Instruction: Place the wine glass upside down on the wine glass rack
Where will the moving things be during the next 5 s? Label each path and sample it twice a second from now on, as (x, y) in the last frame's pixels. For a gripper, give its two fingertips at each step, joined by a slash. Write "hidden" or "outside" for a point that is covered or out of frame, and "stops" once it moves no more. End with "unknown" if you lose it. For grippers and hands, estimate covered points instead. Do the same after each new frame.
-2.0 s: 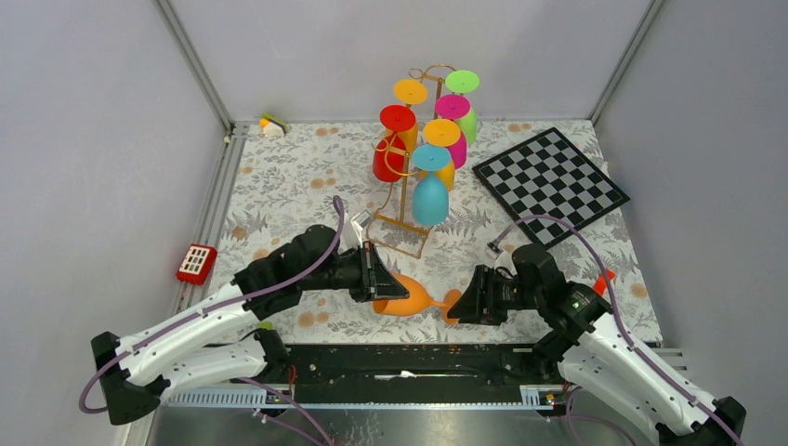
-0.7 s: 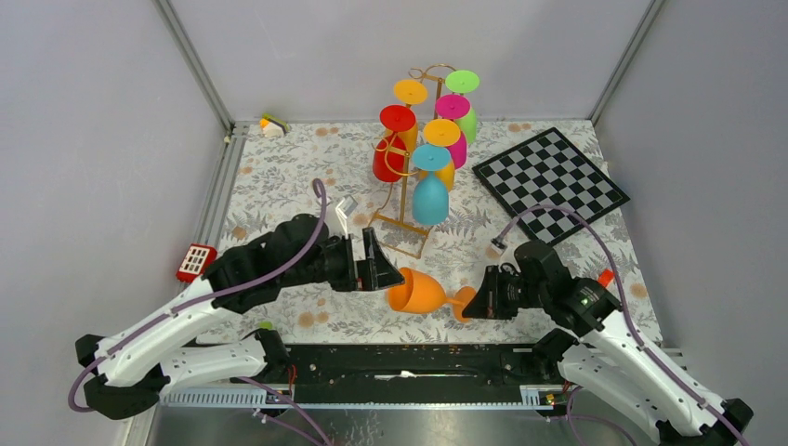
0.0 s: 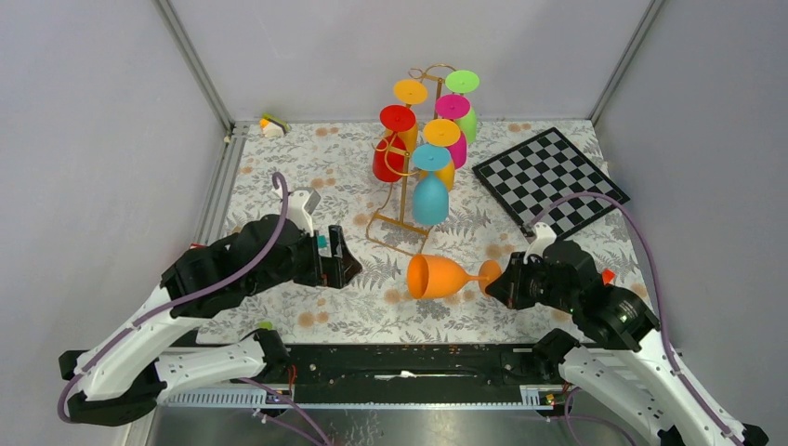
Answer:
orange plastic wine glass: (448, 276) (456, 266) (460, 256) (459, 248) (458, 240) (438, 244) (407, 262) (388, 270) (387, 269) (379, 264) (357, 263)
robot's left gripper: (323, 260)/(361, 266) (320, 262)/(358, 264) (307, 268)/(343, 263) (310, 271)/(344, 266) (316, 271)/(348, 265) (319, 271)/(349, 263) (349, 261)/(365, 252) (366, 268)/(375, 261) (387, 271)/(387, 271) (381, 268)/(381, 267) (358, 266)/(359, 265)
robot's right gripper: (488, 288)/(488, 288) (508, 269)/(508, 269) (504, 258)/(504, 258) (519, 243)/(519, 243) (509, 223)/(509, 223) (469, 228)/(469, 228) (417, 253)/(417, 253) (402, 263)/(402, 263) (403, 263)/(403, 263) (401, 271)/(402, 256) (399, 273)/(406, 253)

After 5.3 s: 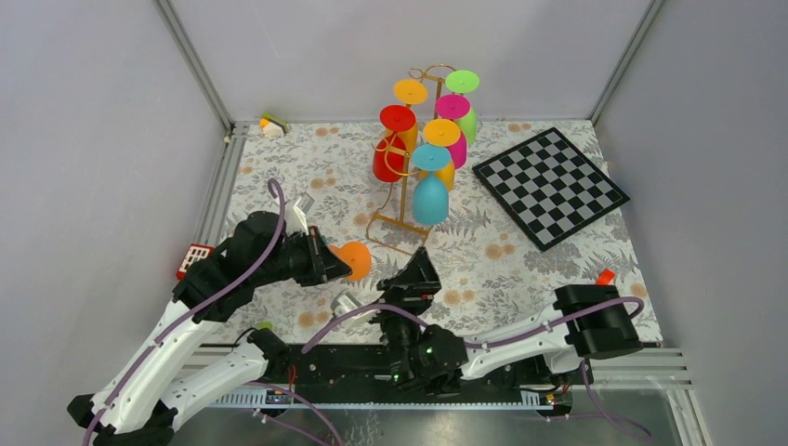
orange plastic wine glass: (345, 262) (340, 265) (336, 267) (339, 265) (349, 258) (357, 249) (355, 235) (349, 199) (343, 168) (341, 155) (345, 156)
robot's left gripper: (350, 269)/(350, 269) (345, 272)/(345, 272) (340, 275)/(340, 275) (344, 275)/(344, 274) (354, 264)/(354, 264) (361, 252)/(362, 252) (358, 236)/(358, 235) (352, 198)/(353, 198) (343, 156)/(343, 156) (339, 141)/(339, 140) (339, 139)/(339, 138)
robot's right gripper: (402, 268)/(420, 247) (398, 259)/(432, 236) (400, 260)/(434, 228) (450, 251)/(486, 234) (466, 259)/(501, 255) (471, 271)/(506, 270) (474, 276)/(510, 275) (479, 275)/(516, 274) stops

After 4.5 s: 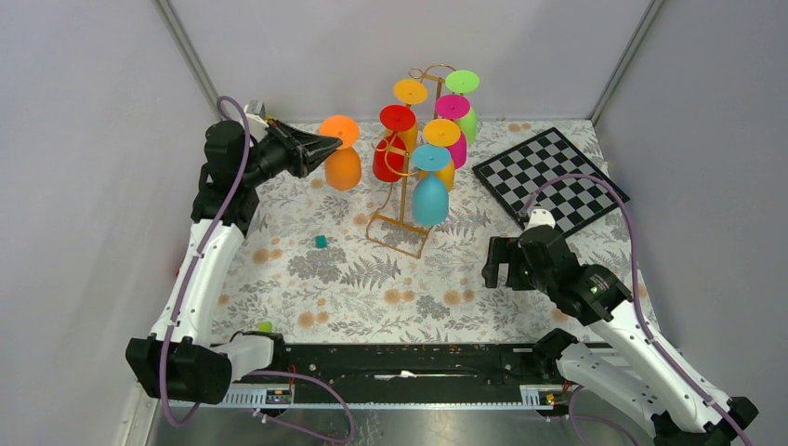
orange plastic wine glass: (341, 155) (345, 156) (358, 160) (362, 159) (368, 157) (373, 159) (376, 159) (379, 162) (379, 171) stops
robot's left gripper: (339, 140)/(339, 140) (340, 139)/(340, 138) (356, 144)/(356, 143) (361, 142)/(361, 141) (367, 140)/(367, 139) (373, 142)/(373, 141) (377, 143)/(377, 142) (378, 144)/(379, 140) (378, 156)/(382, 134) (375, 162)/(381, 130) (338, 165)/(349, 138)

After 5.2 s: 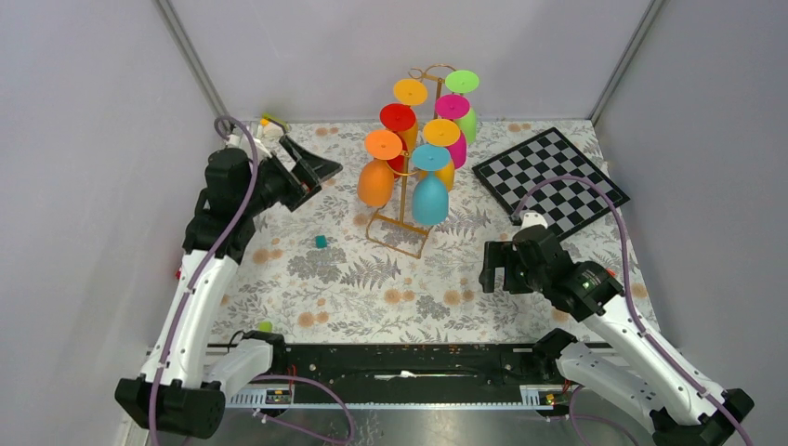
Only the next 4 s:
robot's left gripper: (320, 185)/(339, 165) (292, 228)/(324, 223) (281, 233)/(315, 229) (276, 232)/(311, 228) (273, 227)/(308, 225) (270, 223)/(305, 219) (268, 214)/(303, 209) stops
robot's right gripper: (481, 278)/(518, 276) (488, 273)/(525, 272) (499, 263)/(537, 263) (505, 255)/(543, 250) (502, 245)/(539, 241) (510, 235)/(546, 235) (511, 219)/(546, 218) (514, 212)/(548, 214) (515, 212)/(549, 215)

